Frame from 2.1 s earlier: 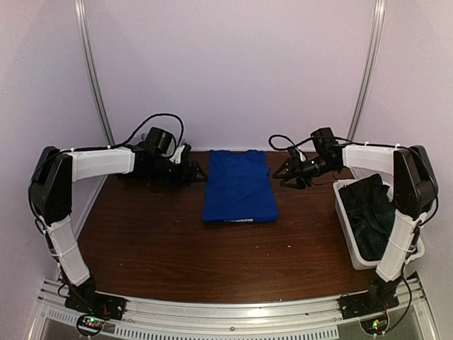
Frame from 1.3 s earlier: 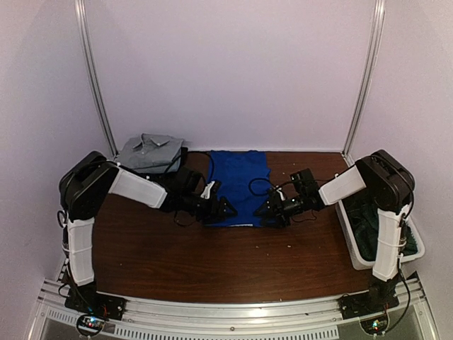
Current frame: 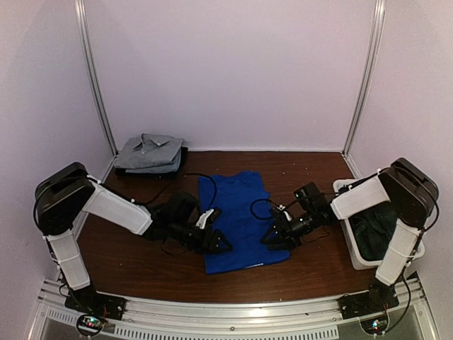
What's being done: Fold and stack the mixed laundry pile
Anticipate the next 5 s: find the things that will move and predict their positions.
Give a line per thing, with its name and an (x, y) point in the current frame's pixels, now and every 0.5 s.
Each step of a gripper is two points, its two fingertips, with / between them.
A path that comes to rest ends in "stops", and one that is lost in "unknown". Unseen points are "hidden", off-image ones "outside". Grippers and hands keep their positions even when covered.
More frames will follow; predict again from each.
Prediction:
blue printed T-shirt: (242, 224) (240, 230) (239, 231) (239, 231) (239, 231) (239, 231) (239, 231) (239, 231) (234, 231) stops
robot's left gripper: (220, 250)/(231, 248) (217, 229)/(232, 227) (210, 228)/(225, 225) (208, 228)/(224, 225) (208, 228)/(223, 225) (207, 228)/(223, 225) (203, 225)/(223, 223) (211, 224)/(231, 223) (209, 220)/(225, 218) (191, 209)/(208, 206) (169, 194)/(189, 195)
robot's right gripper: (261, 240)/(267, 246) (275, 191)/(282, 196) (268, 199)/(275, 203) (267, 200)/(269, 201) (258, 193)/(258, 193) (250, 207)/(252, 207) (247, 203)/(252, 205) (243, 200)/(246, 203) (251, 206)/(257, 209) (229, 203)/(233, 206) (230, 231)/(233, 233)

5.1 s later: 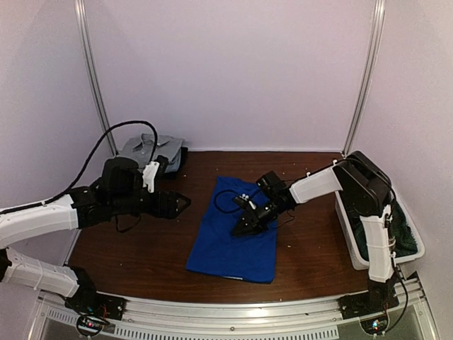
blue printed T-shirt: (236, 232) (244, 234) (244, 234) (244, 234) (244, 235) (246, 233) (247, 224) (249, 210) (246, 205) (242, 222) (239, 247)
robot's left gripper: (169, 197)/(191, 202) (176, 251)/(190, 257) (186, 275)/(198, 273) (191, 277)/(201, 275) (197, 278)/(201, 277) (198, 276)/(198, 276) (208, 249)/(208, 249) (217, 196)/(217, 196) (219, 204)/(219, 204) (206, 246)/(207, 246) (189, 213)/(204, 213)
robot's right gripper: (233, 235)/(236, 237) (253, 228)/(260, 231) (286, 275)/(295, 282) (273, 282)/(279, 287) (279, 285)/(281, 288) (283, 285)/(283, 285) (286, 255)/(286, 255) (285, 197)/(285, 197) (274, 197)/(274, 197) (277, 241)/(277, 241) (276, 210)/(283, 215)

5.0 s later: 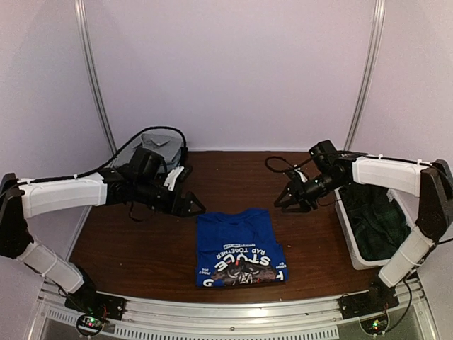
blue printed T-shirt: (239, 249) (239, 249) (243, 262) (246, 264) (246, 264) (246, 263) (245, 256) (245, 250) (244, 255) (242, 272) (240, 273)
robot's left gripper: (190, 210)/(205, 212) (227, 228)/(232, 245) (224, 229)/(226, 248) (239, 236)/(238, 253) (250, 246)/(248, 260) (246, 260)/(245, 266) (249, 243)/(249, 243) (250, 222)/(250, 222) (247, 239)/(247, 240) (243, 261)/(243, 261) (242, 257)/(242, 257)
robot's right gripper: (274, 206)/(281, 212) (234, 202)/(238, 206) (251, 234)/(255, 238) (251, 213)/(254, 216) (245, 237)/(248, 238) (245, 238)/(247, 240) (245, 239)/(247, 240) (245, 230)/(248, 233) (256, 217)/(259, 219) (250, 233)/(252, 234) (250, 246)/(251, 247)

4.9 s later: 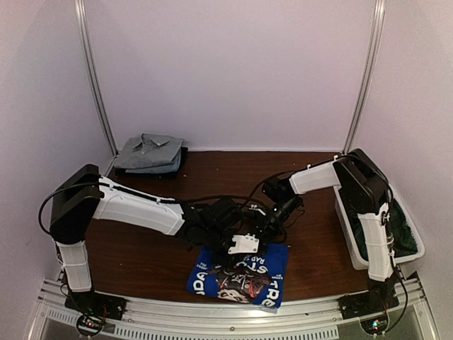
blue printed T-shirt: (240, 273) (241, 267) (243, 260) (242, 258) (242, 257) (242, 257) (242, 257) (242, 257) (243, 257) (244, 255) (246, 249)
robot's left gripper: (242, 259)/(242, 259) (246, 234)/(246, 234) (251, 228)/(251, 229) (244, 213)/(247, 223) (205, 217)/(212, 221) (203, 223)/(211, 226) (202, 221)/(210, 225) (202, 221)/(211, 224) (206, 218)/(213, 220) (213, 227)/(216, 227) (214, 216)/(215, 216)
robot's right gripper: (250, 246)/(251, 247) (250, 246)/(250, 246) (249, 241)/(252, 243) (266, 205)/(272, 207) (285, 240)/(291, 243) (281, 236)/(285, 239) (281, 242)/(286, 246) (280, 242)/(282, 244) (283, 234)/(283, 234) (286, 228)/(286, 229) (294, 220)/(294, 221)

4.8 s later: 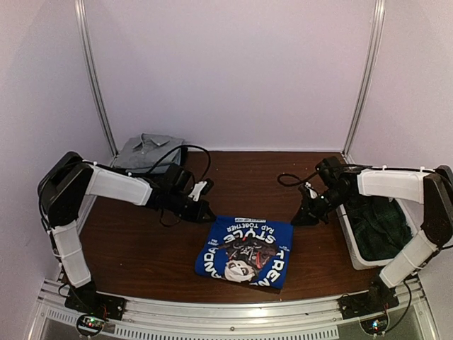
blue printed T-shirt: (246, 251) (247, 245) (250, 236) (251, 235) (251, 235) (251, 236) (251, 237) (251, 237) (251, 236) (249, 236) (240, 240)
robot's left gripper: (214, 219)/(215, 219) (214, 215)/(214, 215) (191, 195)/(211, 195) (189, 159)/(209, 160) (234, 234)/(251, 231) (232, 249)/(246, 242) (240, 238)/(255, 236) (229, 255)/(242, 246) (234, 222)/(249, 213) (215, 218)/(229, 209) (213, 219)/(231, 216)
robot's right gripper: (292, 224)/(292, 224) (289, 221)/(289, 221) (277, 182)/(289, 186) (284, 142)/(298, 155) (257, 217)/(269, 234) (257, 237)/(267, 254) (257, 225)/(266, 242) (262, 237)/(271, 257) (251, 194)/(259, 214) (253, 208)/(261, 225) (252, 202)/(260, 216)

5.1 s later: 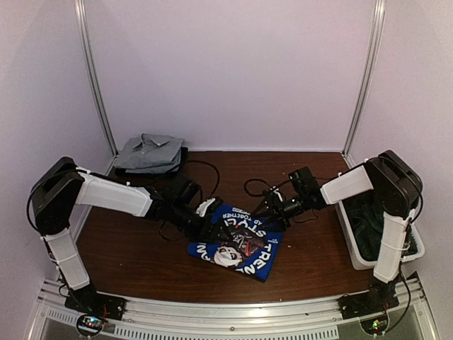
blue printed T-shirt: (238, 241) (217, 231) (217, 231) (218, 231) (220, 231) (221, 230) (220, 229) (221, 229) (222, 230) (223, 231) (225, 233)
robot's left gripper: (214, 240)/(232, 239) (200, 213)/(220, 216) (238, 233)/(243, 246) (234, 249)/(237, 260) (242, 254)/(242, 255) (243, 245)/(244, 246) (246, 239)/(246, 239) (250, 232)/(250, 233) (250, 231)/(250, 231) (251, 233)/(252, 234) (244, 222)/(251, 233)
robot's right gripper: (251, 215)/(259, 228) (252, 215)/(260, 227) (275, 222)/(283, 235) (276, 228)/(284, 243) (268, 227)/(277, 246) (257, 225)/(265, 246) (252, 220)/(256, 241) (250, 221)/(255, 240) (247, 223)/(250, 236) (244, 220)/(247, 233) (251, 226)/(252, 227)

